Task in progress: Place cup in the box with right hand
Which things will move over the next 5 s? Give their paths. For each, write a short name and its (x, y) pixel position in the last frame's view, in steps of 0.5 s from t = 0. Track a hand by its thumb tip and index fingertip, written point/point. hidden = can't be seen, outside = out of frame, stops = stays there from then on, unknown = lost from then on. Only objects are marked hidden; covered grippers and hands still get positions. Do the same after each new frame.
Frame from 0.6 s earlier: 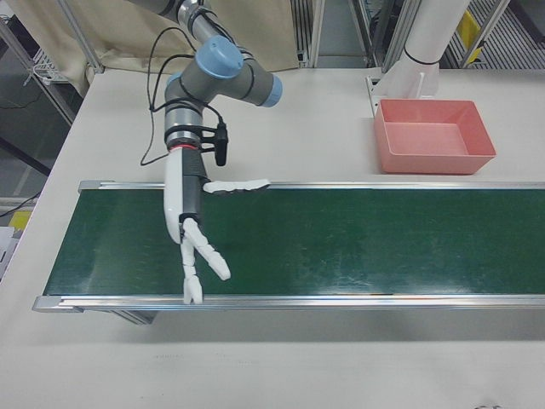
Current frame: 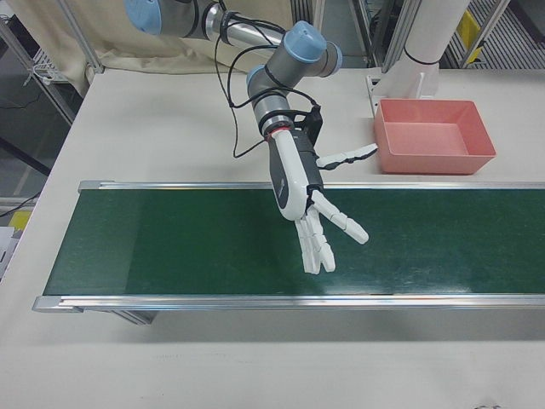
blue plastic cup: hidden hidden hidden hidden hidden (485, 224) (444, 224) (396, 224) (350, 224) (325, 214) (362, 176)
white five-fingered robot hand: (376, 147)/(365, 240) (366, 157)/(354, 250) (356, 166)/(343, 259) (349, 172)/(336, 264) (346, 174)/(333, 265) (343, 176)/(329, 266) (342, 176)/(329, 266) (341, 184)/(329, 263) (339, 194)/(329, 257) (347, 192)/(340, 243) (382, 154)/(385, 203)

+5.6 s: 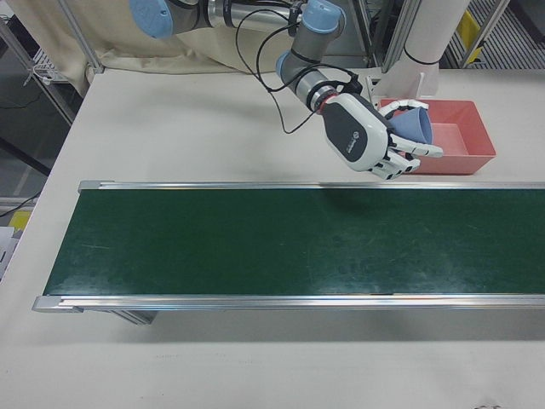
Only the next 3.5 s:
blue plastic cup: (410, 128) (422, 132) (433, 137) (445, 141) (448, 144) (451, 148) stops
white five-fingered robot hand: (427, 107)/(441, 153) (439, 94)/(457, 141) (452, 81)/(473, 128) (464, 68)/(489, 116) (438, 77)/(460, 138) (413, 86)/(432, 160) (316, 108)/(305, 196) (195, 135)/(145, 237)

